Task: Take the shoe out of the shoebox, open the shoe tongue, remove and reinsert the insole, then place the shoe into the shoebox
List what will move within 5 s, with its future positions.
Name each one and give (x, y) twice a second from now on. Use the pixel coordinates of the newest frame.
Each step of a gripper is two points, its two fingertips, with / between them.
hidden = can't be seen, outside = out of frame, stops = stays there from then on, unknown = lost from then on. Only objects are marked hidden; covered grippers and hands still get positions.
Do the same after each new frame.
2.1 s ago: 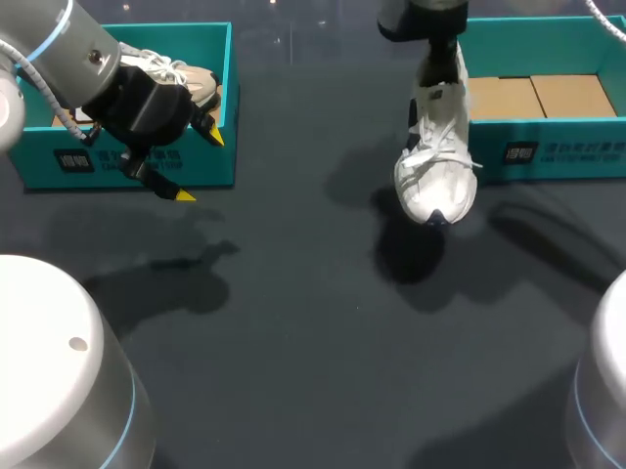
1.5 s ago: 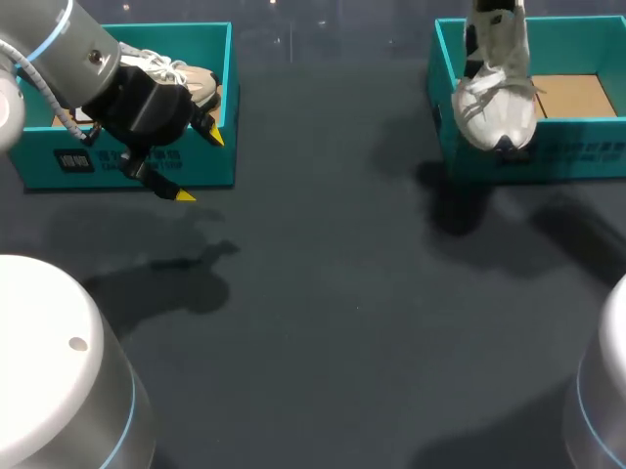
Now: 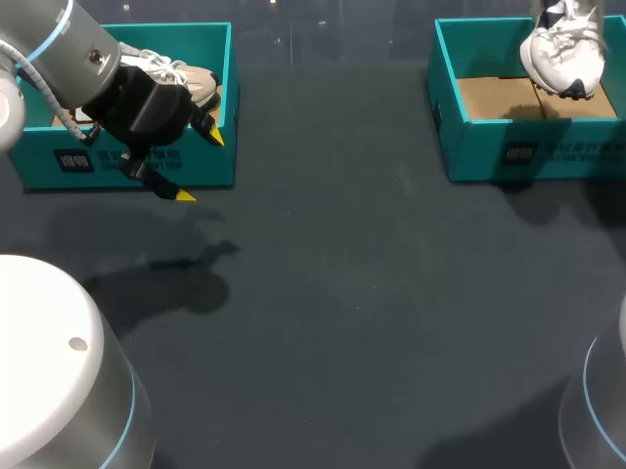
white sneaker: (566, 29) (553, 26) (540, 23) (526, 20) (545, 21) (555, 32) (560, 48) (558, 63) (555, 76) (553, 90) (550, 101)

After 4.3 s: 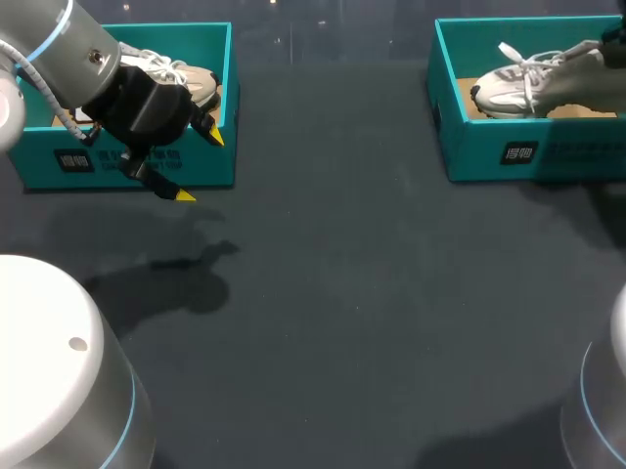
white sneaker: (555, 84) (551, 99) (550, 106) (546, 112) (544, 118) stops
robot's right gripper: outside outside outside outside outside (619, 116)/(624, 114) (621, 118)/(624, 116) (616, 121)/outside (616, 120)/outside (615, 119)/outside (618, 107)/outside

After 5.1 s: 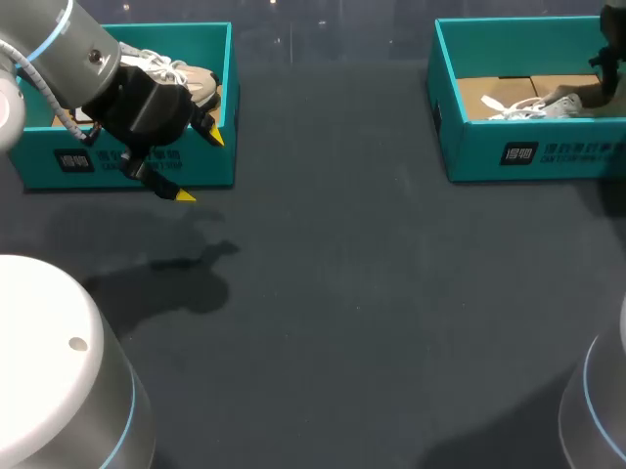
robot's right gripper: (617, 104)/outside (624, 98)/outside outside (620, 114)/outside (620, 112)/outside (612, 117)/(618, 116) (611, 122)/(617, 121) (602, 127)/(619, 123) (599, 122)/(624, 116) (594, 116)/outside (599, 97)/outside

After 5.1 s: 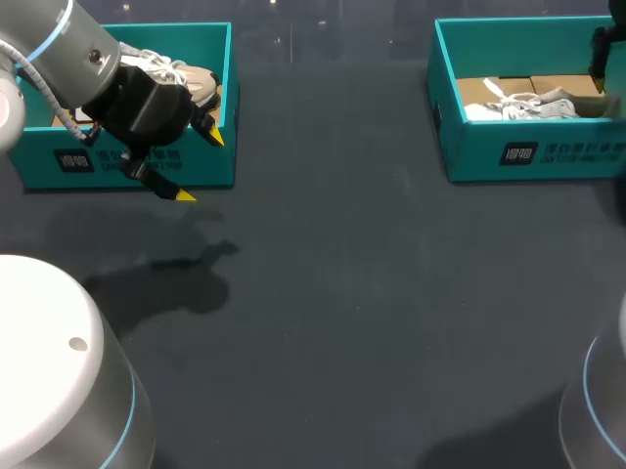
robot's left gripper: (217, 149)/(193, 198) (217, 149)/(193, 198) (217, 149)/(193, 198) (193, 127)/(158, 173) (161, 106)/(112, 137) (128, 101)/(74, 109) (107, 77)/(54, 74) (70, 45)/(24, 29) (66, 29)/(19, 14) (69, 26)/(19, 17) (76, 41)/(27, 37)
robot's right gripper: (600, 90)/outside (612, 70)/outside (621, 67)/outside stops

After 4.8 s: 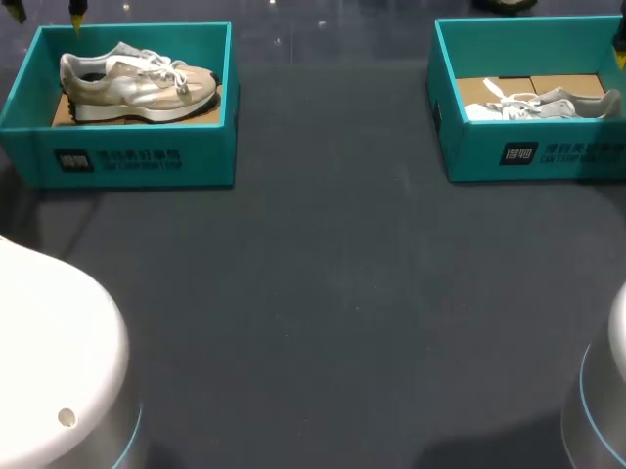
beige and white sneaker: (138, 86) (138, 86) (138, 86) (138, 86) (138, 86) (138, 86) (138, 86) (138, 87) (138, 87) (134, 79) (129, 62)
robot's left gripper: (74, 30)/(25, 23) (79, 39)/(30, 35) (80, 54)/(33, 55) (83, 60)/(42, 63) (87, 67)/(48, 70) (86, 75)/(51, 78) (81, 84)/(53, 85) (78, 89)/(56, 90) (75, 92)/(62, 92) (70, 90)/(62, 90) (65, 73)/(57, 73)

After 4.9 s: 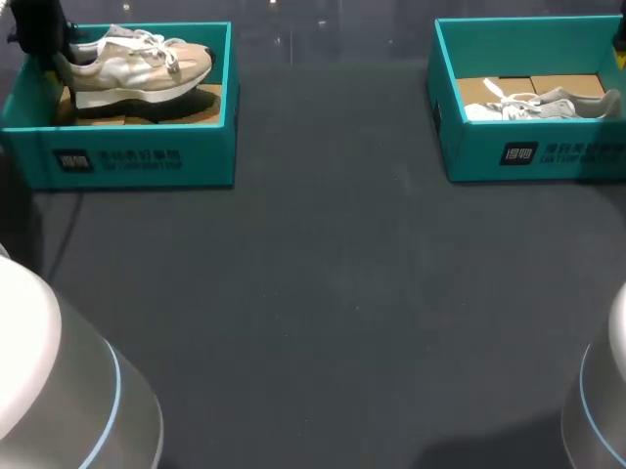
beige and white sneaker: (132, 68) (117, 36) (112, 19) (106, 2) hidden hidden (149, 1) (170, 9) (188, 18) (218, 46) (263, 87)
robot's left gripper: (68, 78)/(60, 79) (51, 50)/(42, 51) (40, 15)/(30, 15) outside outside outside outside outside (95, 18)/(83, 18) (136, 58)/(124, 57) (181, 104)/(169, 104)

